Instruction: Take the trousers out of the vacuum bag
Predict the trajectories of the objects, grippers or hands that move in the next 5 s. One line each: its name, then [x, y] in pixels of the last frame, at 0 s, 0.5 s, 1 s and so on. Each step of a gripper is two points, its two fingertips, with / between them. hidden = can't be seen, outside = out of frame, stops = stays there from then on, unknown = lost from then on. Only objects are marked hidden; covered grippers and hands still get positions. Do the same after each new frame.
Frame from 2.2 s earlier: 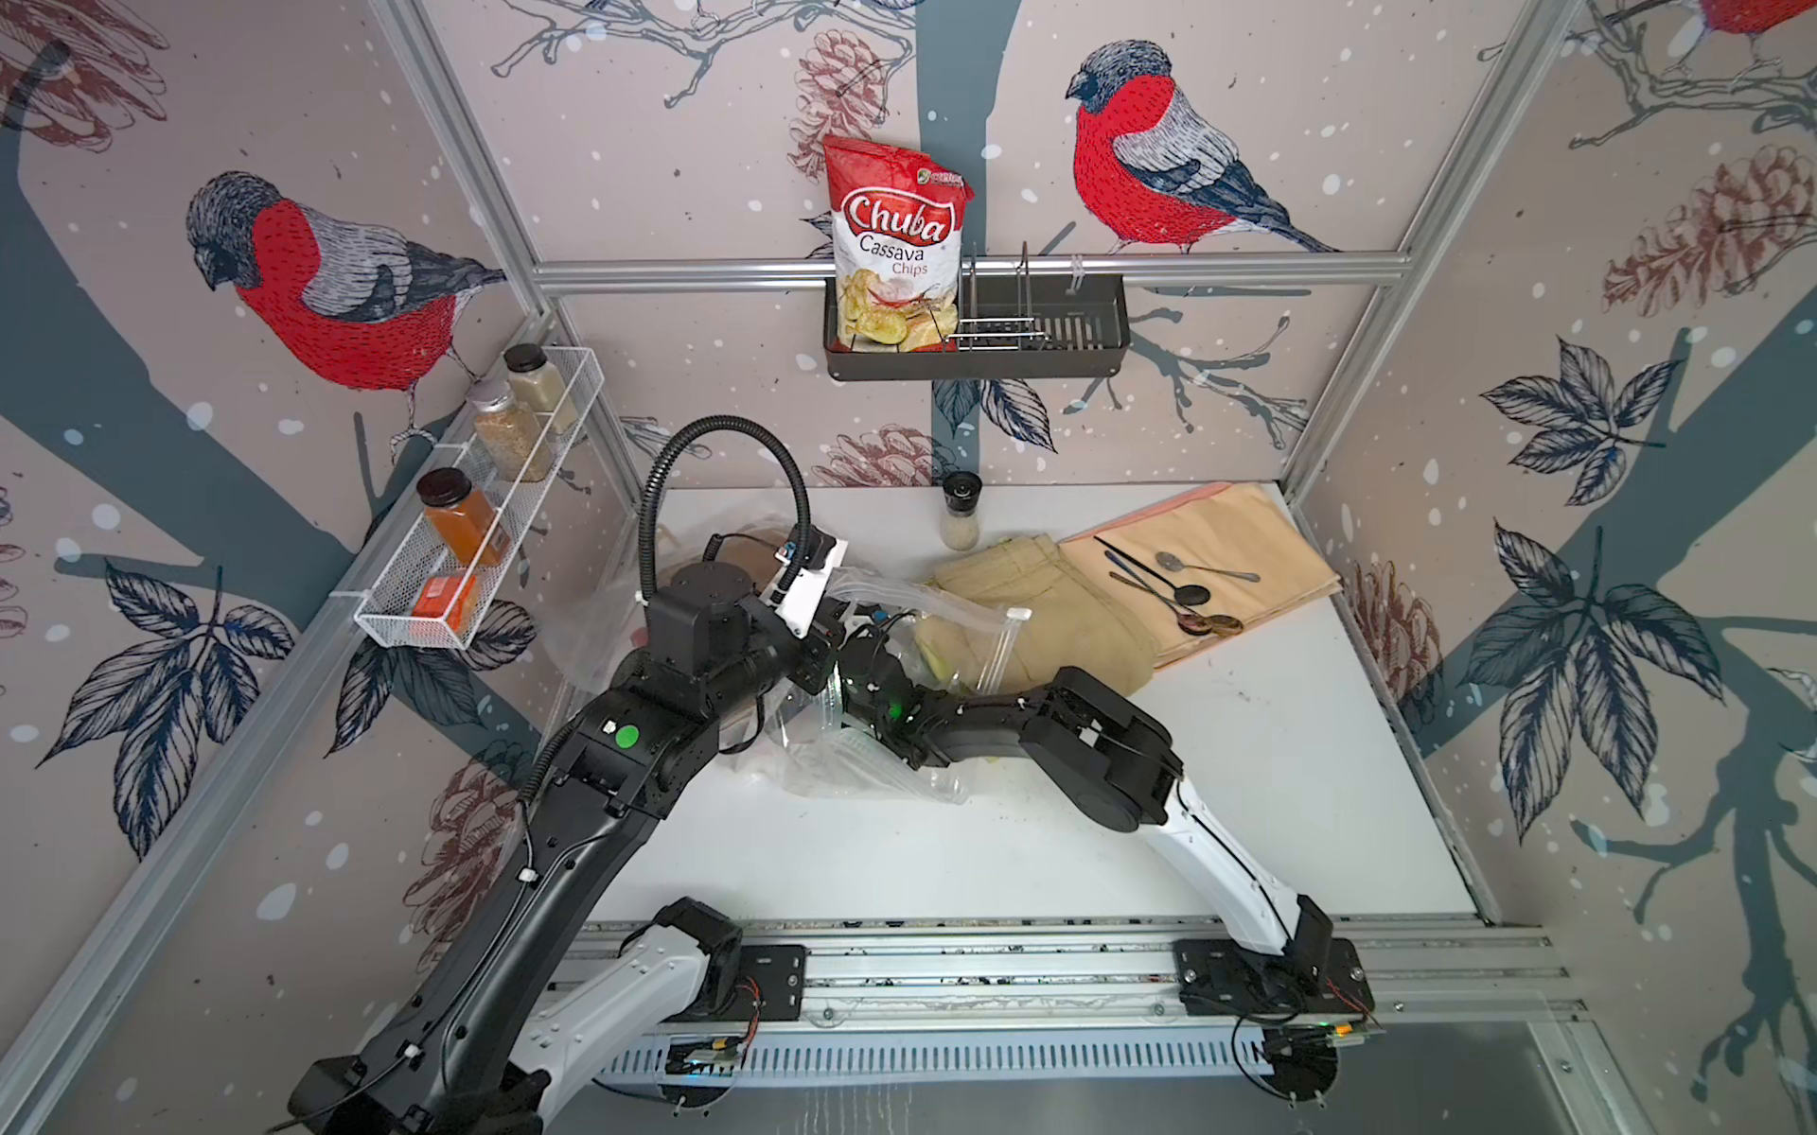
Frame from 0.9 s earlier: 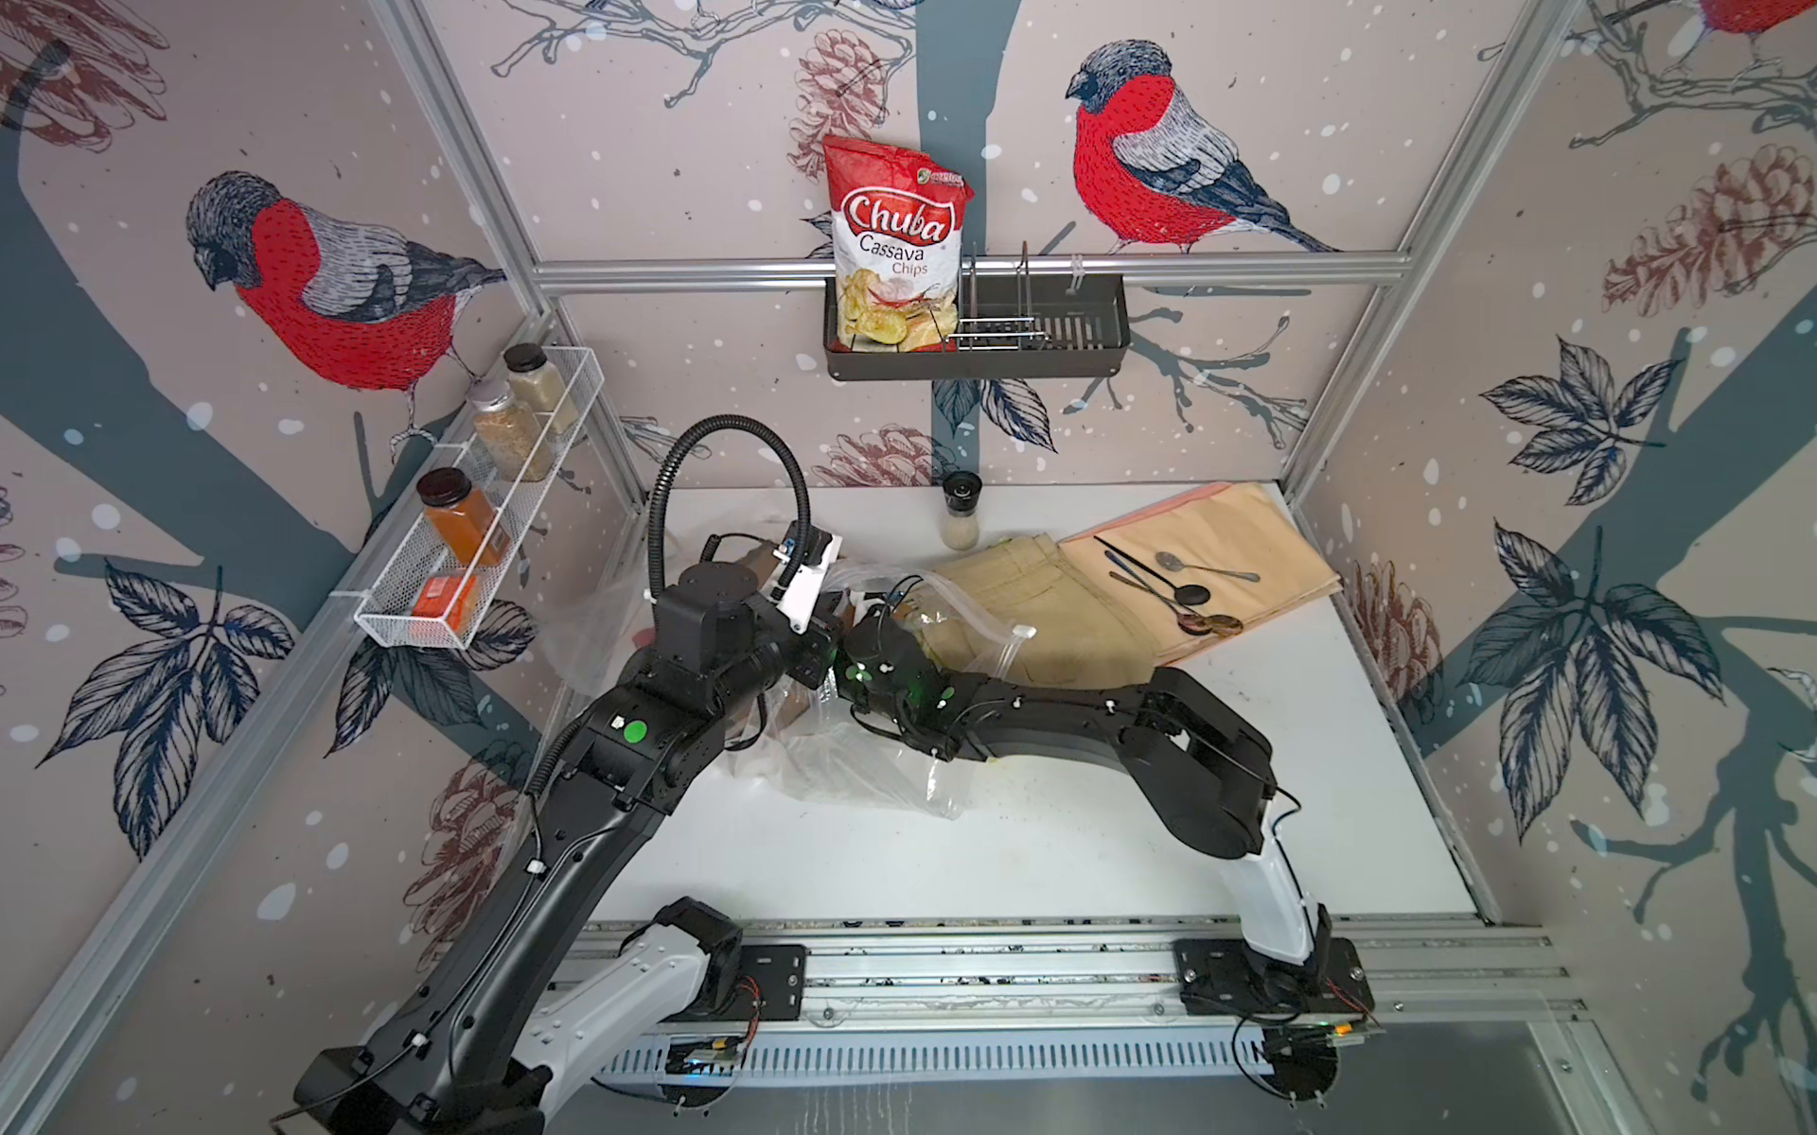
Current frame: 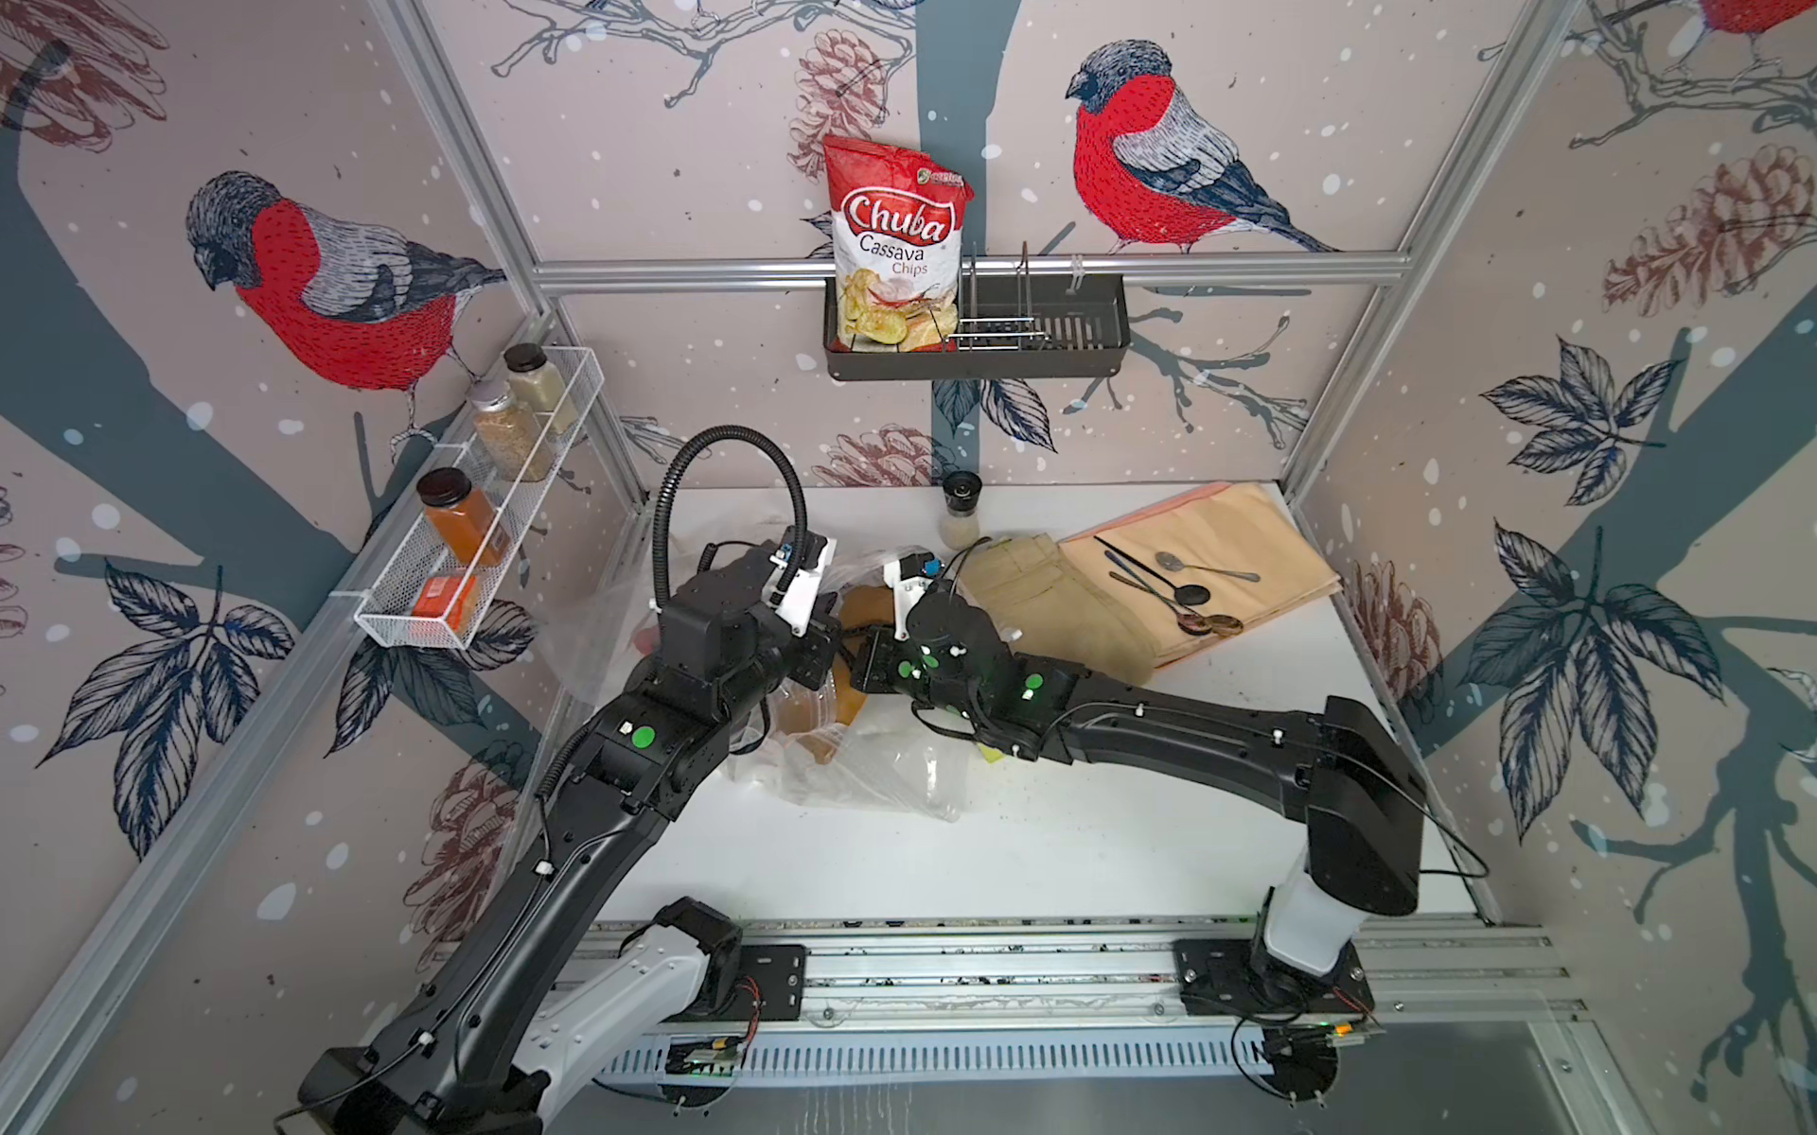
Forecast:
mustard brown folded trousers: [823, 667] [857, 661] [897, 641] [942, 576] [981, 497] [1007, 455] [1037, 390] [1010, 489] [994, 460] [994, 545] [968, 474]
robot's left gripper: [830, 594]/[833, 596] [829, 597]/[832, 599] [833, 594]/[836, 596] [806, 581]/[809, 582] [793, 605]/[796, 606] [786, 618]/[789, 619] [768, 613]/[771, 614] [734, 559]/[738, 559] [731, 568]/[735, 569] stops
robot's right gripper: [833, 637]/[839, 638] [850, 629]/[856, 628] [883, 601]/[889, 601] [946, 549]/[951, 548] [1015, 434]/[1020, 435] [1045, 375]/[1049, 378] [1055, 335]/[1058, 338] [1026, 431]/[1028, 434] [1009, 418]/[1012, 420] [1006, 510]/[1010, 511] [973, 428]/[976, 429]

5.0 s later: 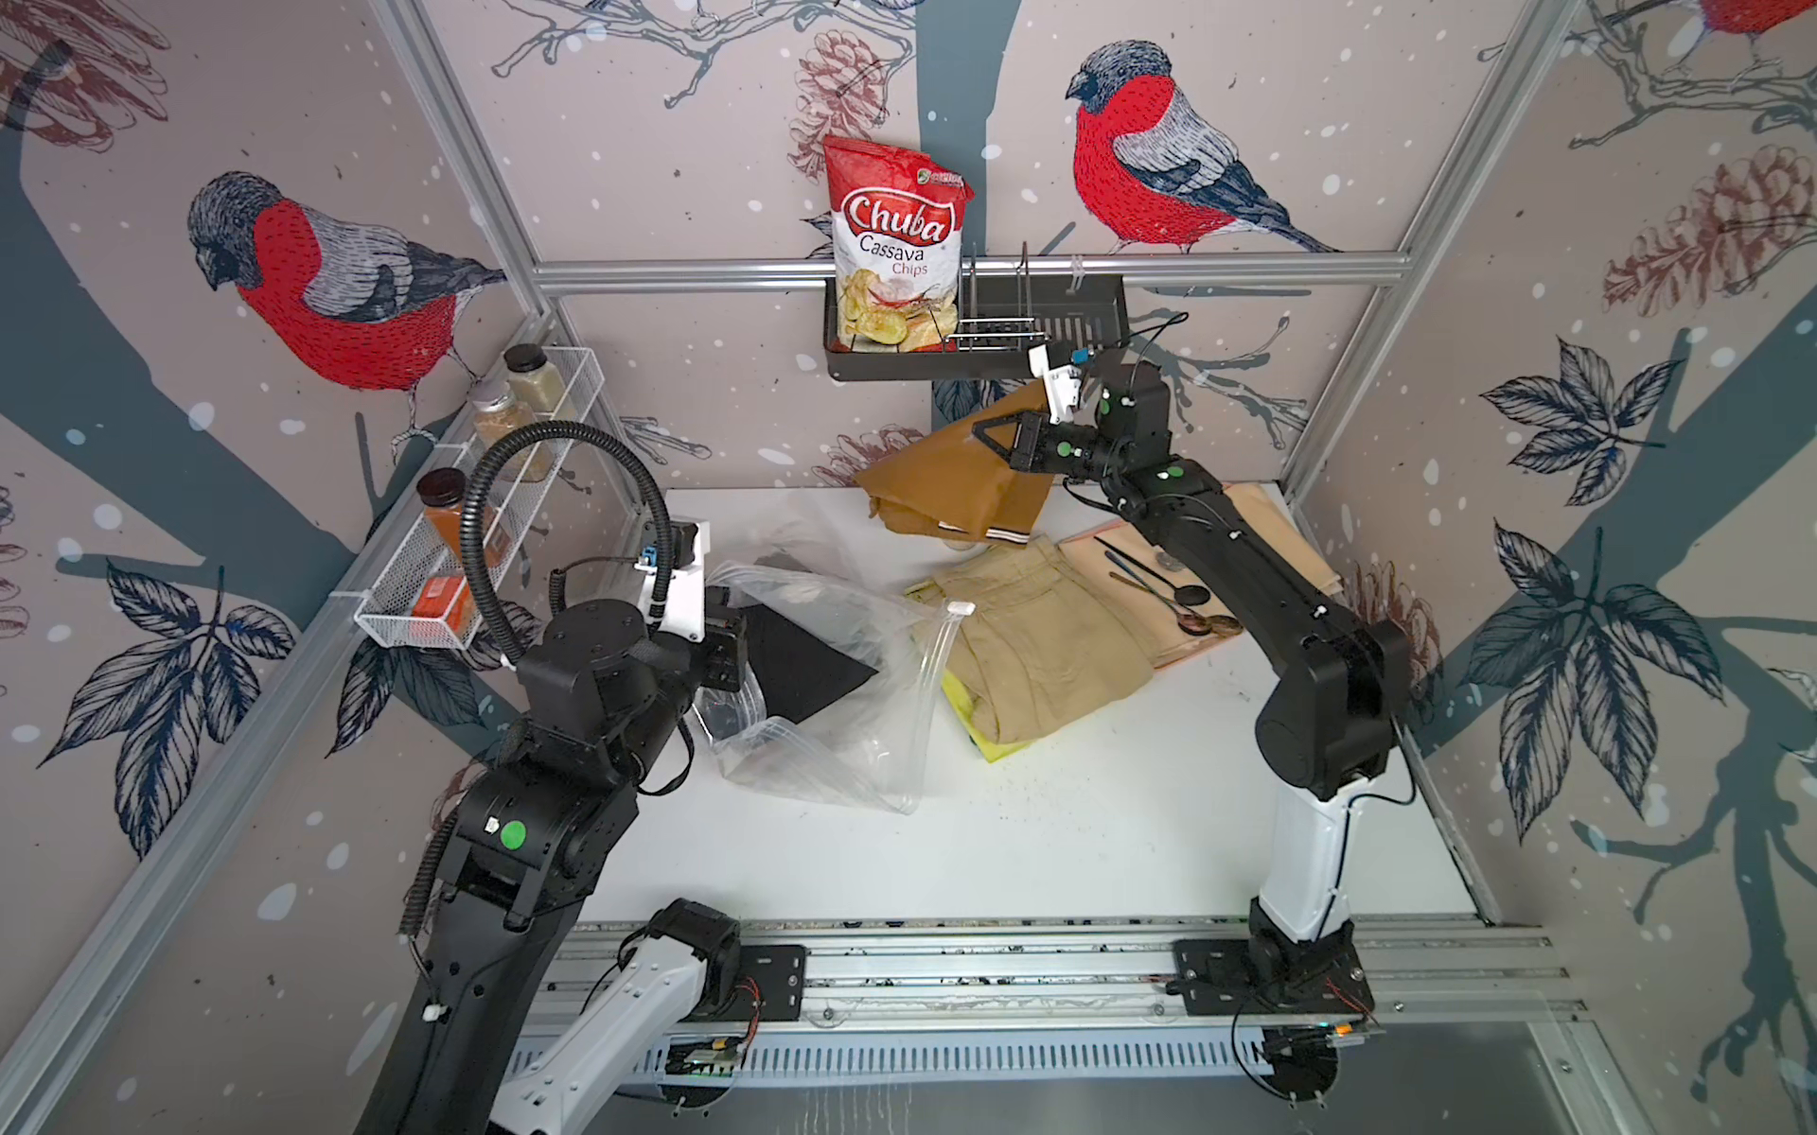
mustard brown folded trousers: [968, 474] [999, 536] [988, 593] [1014, 617] [1025, 631] stops
robot's left gripper: [724, 576]/[728, 577] [715, 585]/[719, 585] [729, 587]/[733, 587] [731, 589]/[735, 590] [743, 587]/[747, 587] [752, 590]/[755, 590] [766, 581]/[770, 582] [779, 568]/[783, 569] [819, 557]/[822, 559] [824, 552]/[827, 553] [835, 571]/[838, 572]
robot's right gripper: [973, 428]/[976, 429] [1022, 535]/[1025, 535] [1003, 578]/[1007, 578] [1050, 634]/[1054, 636] [1068, 667]/[1073, 669] [1053, 660]/[1087, 674] [1088, 660]/[1131, 671] [1046, 632]/[1079, 637] [953, 642]/[980, 636] [836, 684]/[860, 677] [822, 688]/[848, 686]

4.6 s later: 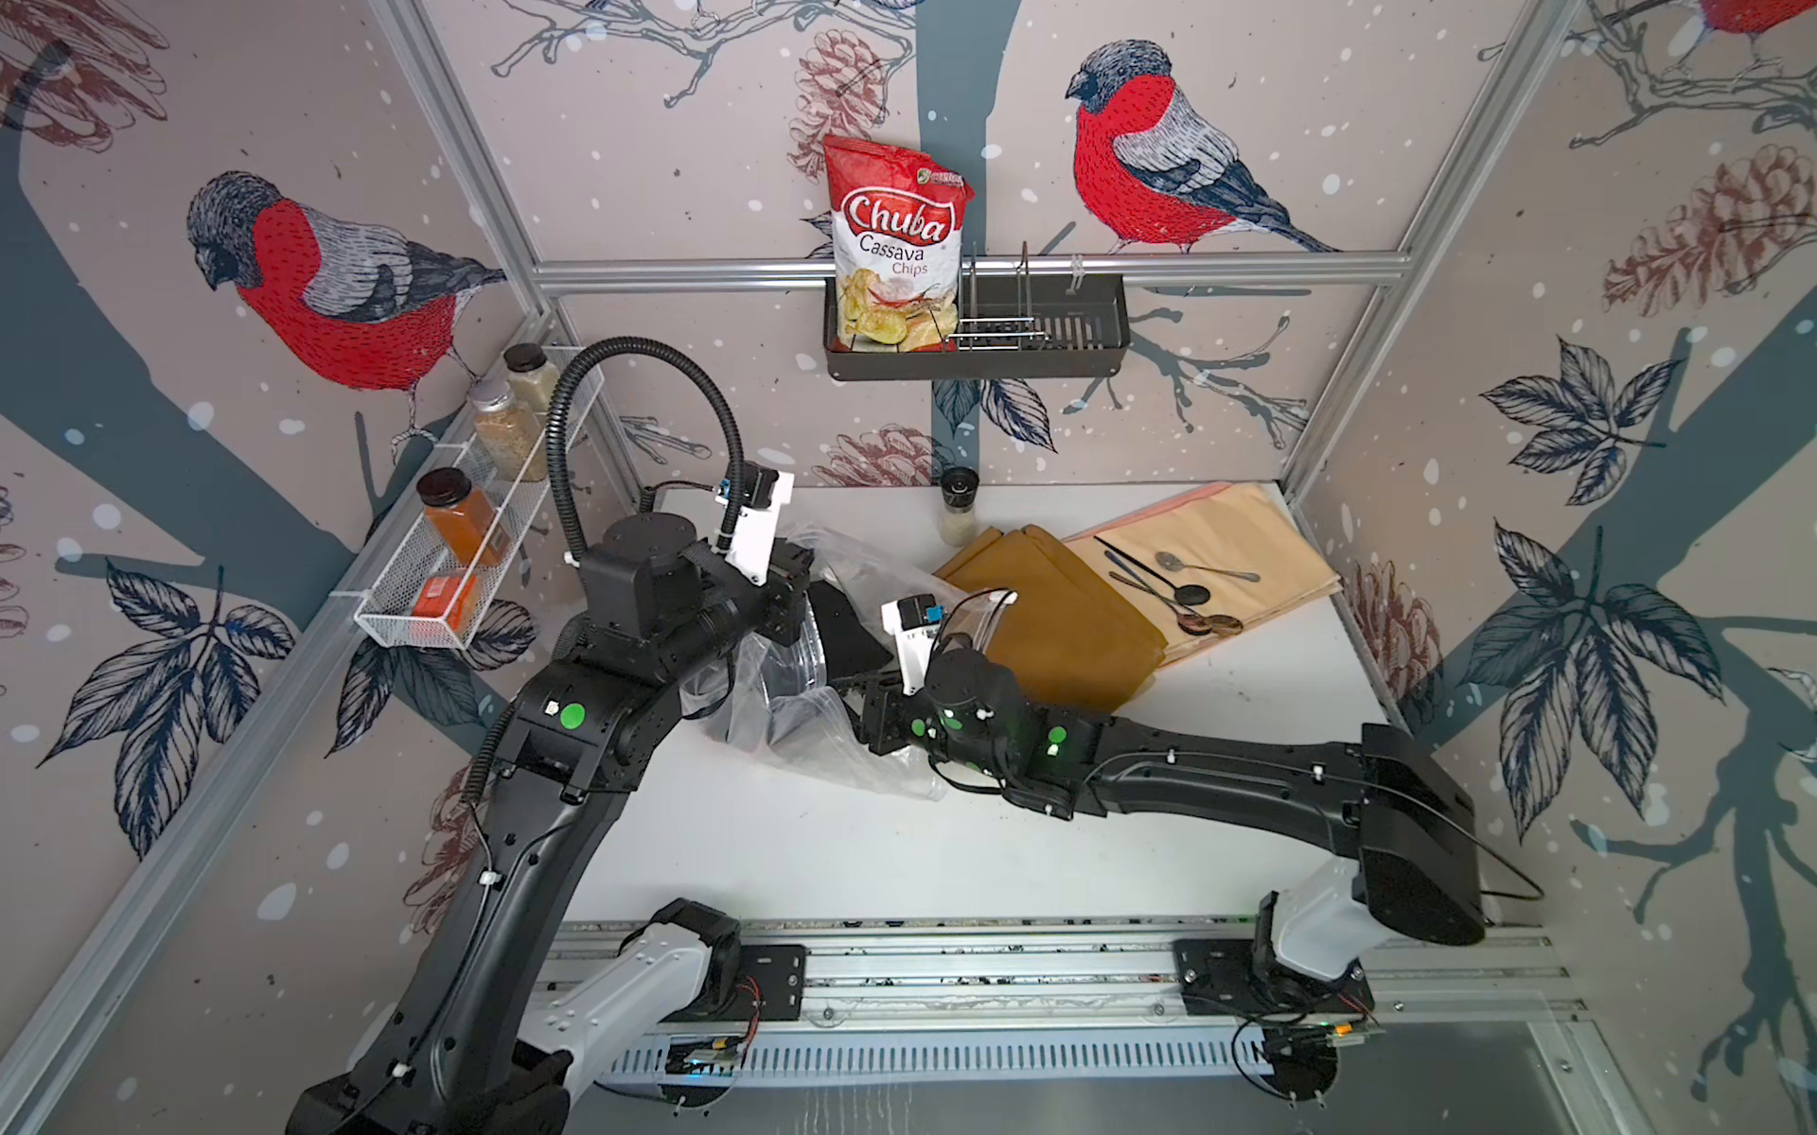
robot's left gripper: [814, 542]/[817, 544] [841, 588]/[844, 590] [838, 586]/[841, 588] [843, 597]/[845, 599] [840, 597]/[843, 598] [833, 595]/[836, 597] stops
robot's right gripper: [828, 689]/[852, 683] [814, 692]/[843, 691] [796, 715]/[824, 726] [801, 705]/[822, 722] [794, 687]/[811, 705] [789, 674]/[804, 691] [771, 671]/[785, 687] [746, 644]/[761, 660] [756, 661]/[773, 679] [775, 644]/[790, 664] [759, 626]/[773, 645]

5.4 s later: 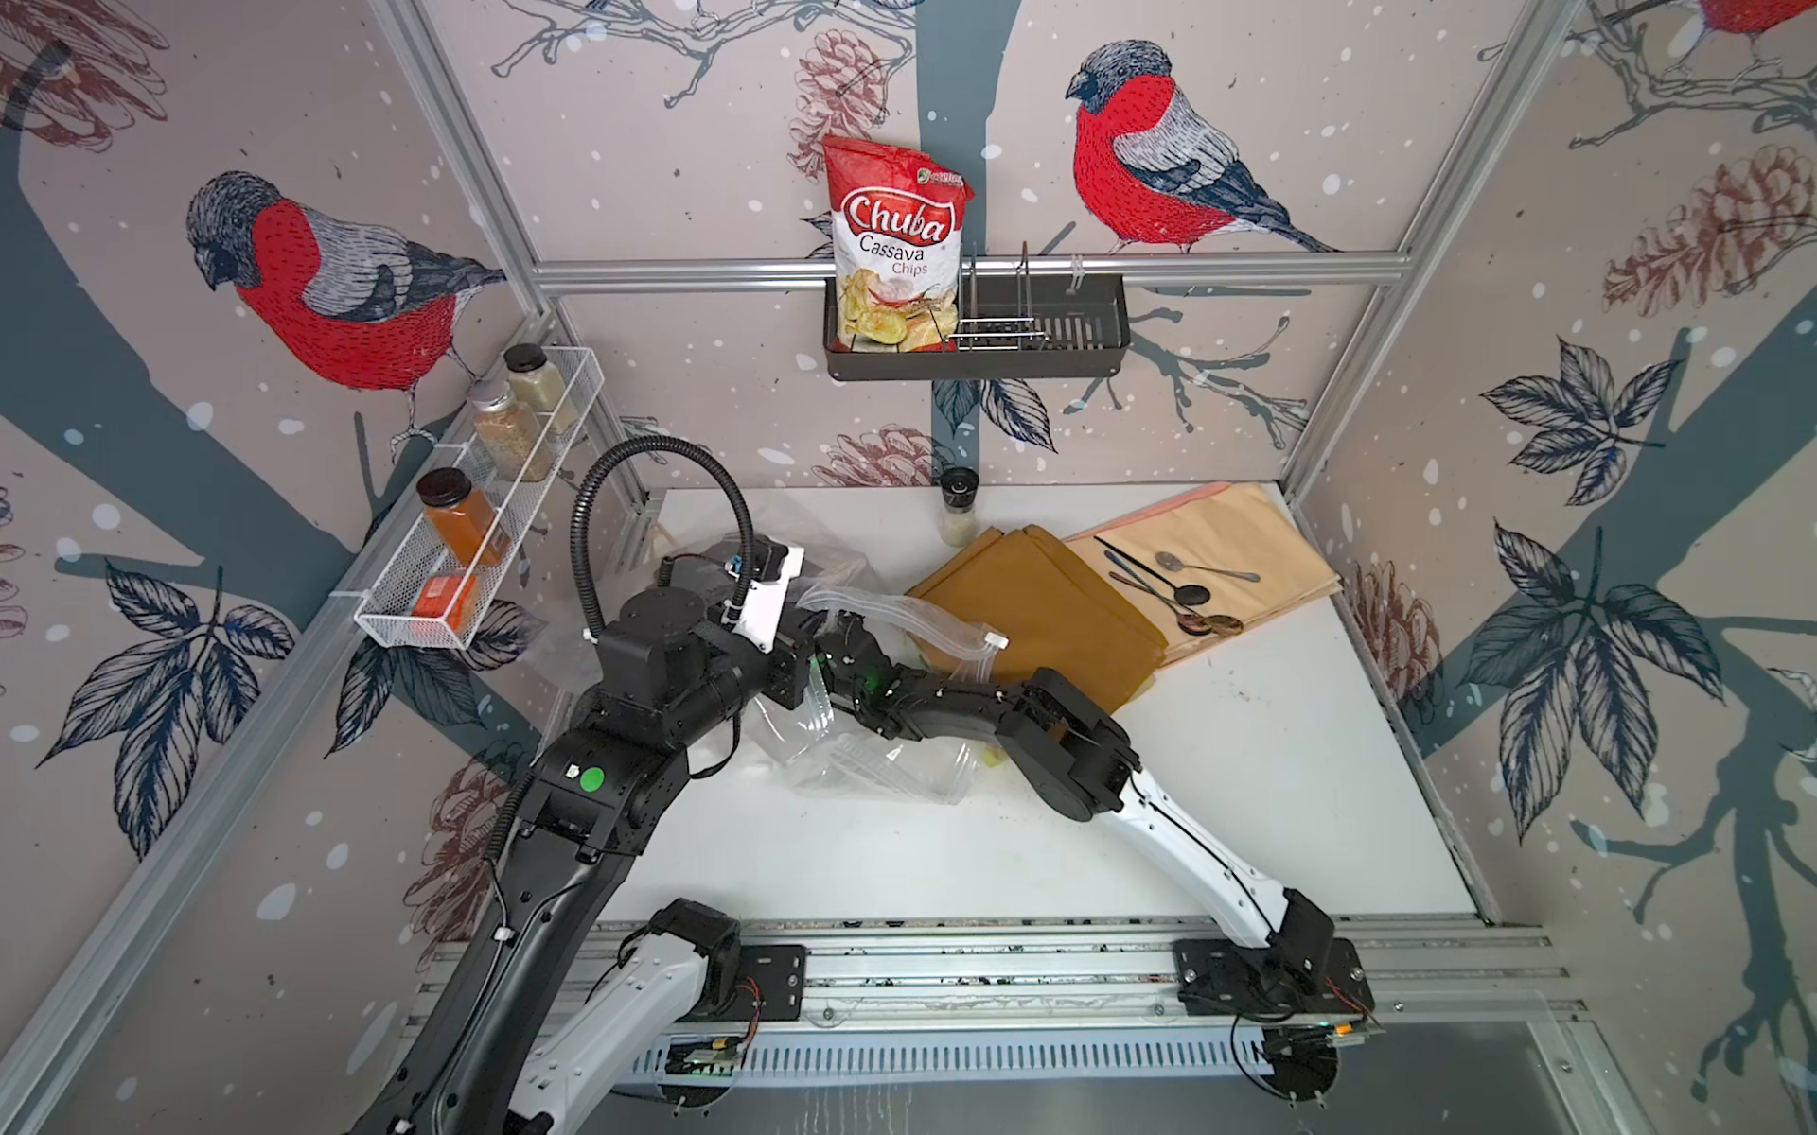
dark grey folded trousers: [781, 650] [792, 647] [818, 663] [848, 669] [889, 658] [949, 621] [1025, 550] [1056, 511] [1011, 471] [1016, 604] [1039, 617]
robot's left gripper: [824, 605]/[827, 607] [826, 606]/[828, 607] [820, 603]/[823, 604] [817, 602]/[819, 603] [817, 598]/[820, 599] [815, 603]/[818, 604] [781, 597]/[784, 598] [723, 584]/[727, 585] [707, 589]/[711, 590] [721, 588]/[724, 589] [731, 586]/[735, 586]
robot's right gripper: [764, 641]/[766, 643] [778, 620]/[781, 623] [803, 640]/[807, 643] [833, 627]/[839, 628] [890, 621]/[897, 621] [975, 577]/[980, 575] [1054, 498]/[1059, 499] [1073, 461]/[1078, 464] [1018, 433]/[1022, 435] [1046, 596]/[1049, 600] [1089, 613]/[1099, 623]

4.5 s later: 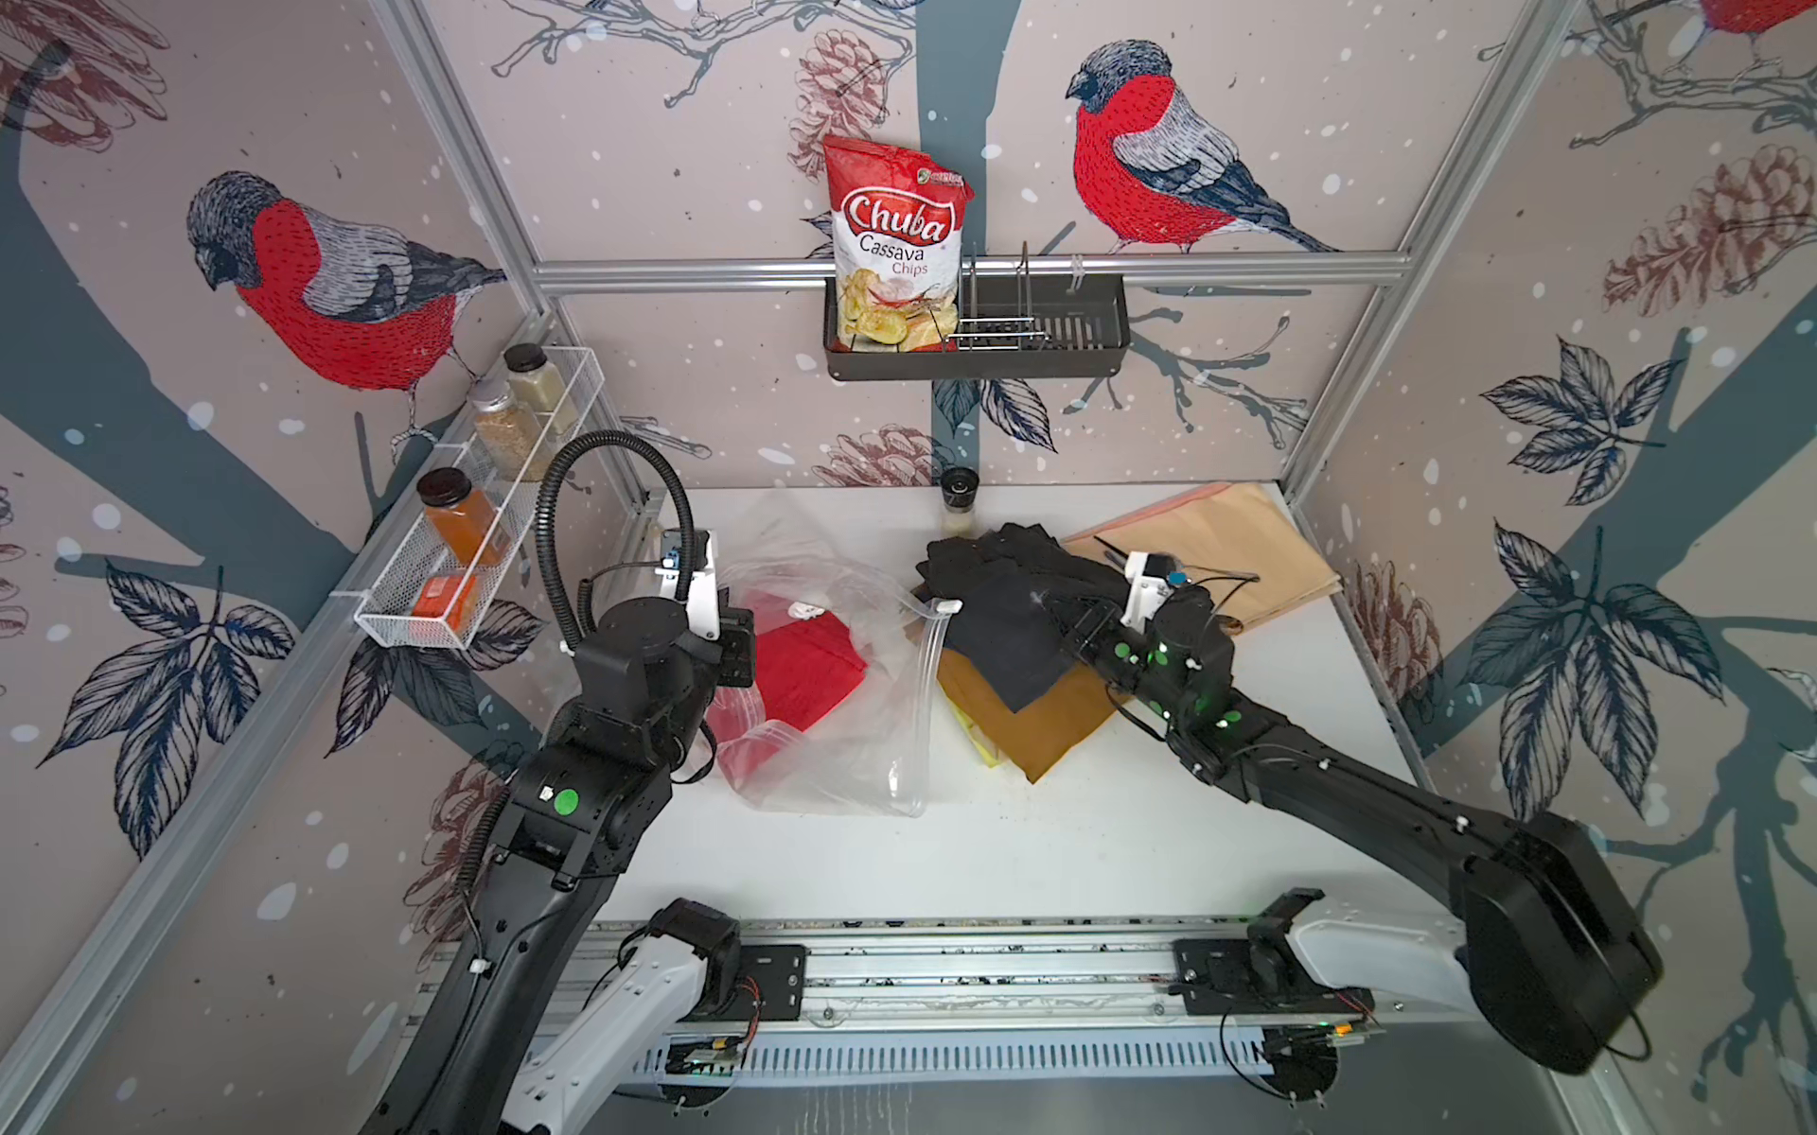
dark grey folded trousers: [1016, 604] [1039, 617] [1042, 622] [1042, 629] [1042, 638] stops
robot's left gripper: [721, 588]/[724, 589] [731, 586]/[735, 586] [739, 584]/[742, 584] [737, 583]/[741, 583] [742, 583]/[746, 583] [753, 580]/[757, 581] [758, 580]/[761, 581] [760, 582]/[763, 582] [760, 584]/[763, 584] [768, 576]/[771, 577] [762, 567]/[766, 567]
robot's right gripper: [1047, 596]/[1050, 600] [1089, 613]/[1099, 623] [1054, 651]/[1080, 669] [997, 621]/[1000, 623] [1008, 670]/[1011, 673] [1060, 684]/[1089, 711] [1105, 680]/[1127, 715] [1105, 623]/[1108, 626] [1116, 639]/[1120, 642] [1106, 654]/[1140, 675] [1079, 641]/[1116, 656]

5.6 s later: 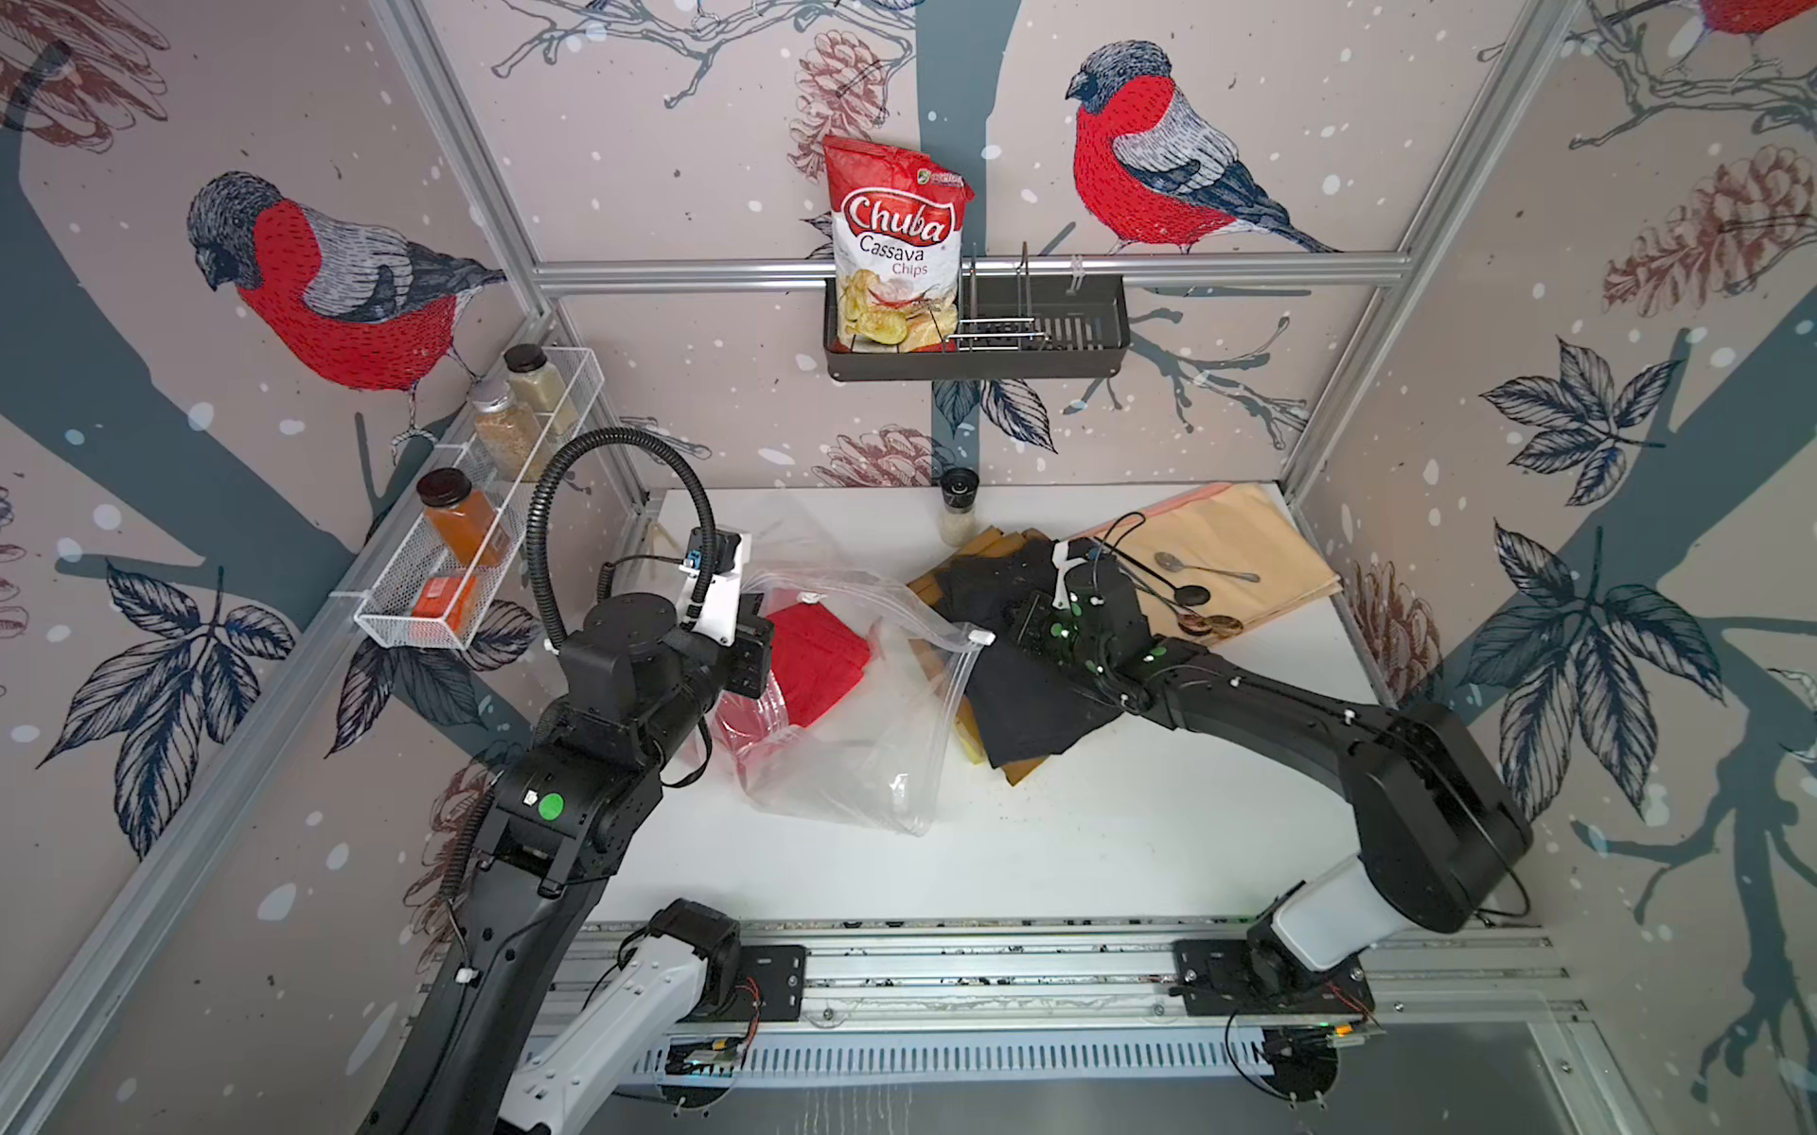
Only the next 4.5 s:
robot's left gripper: [758, 588]/[761, 589] [765, 599]/[769, 600] [788, 588]/[791, 589] [798, 564]/[801, 565] [792, 543]/[795, 545] [789, 541]/[793, 542] [813, 574]/[816, 576] [821, 585]/[824, 587] stops
robot's right gripper: [1004, 609]/[1007, 610] [981, 592]/[985, 593] [999, 572]/[1030, 578] [881, 662]/[912, 658] [790, 691]/[821, 691] [777, 703]/[811, 707] [802, 690]/[831, 704] [803, 709]/[829, 729] [787, 690]/[807, 714] [773, 682]/[794, 706]

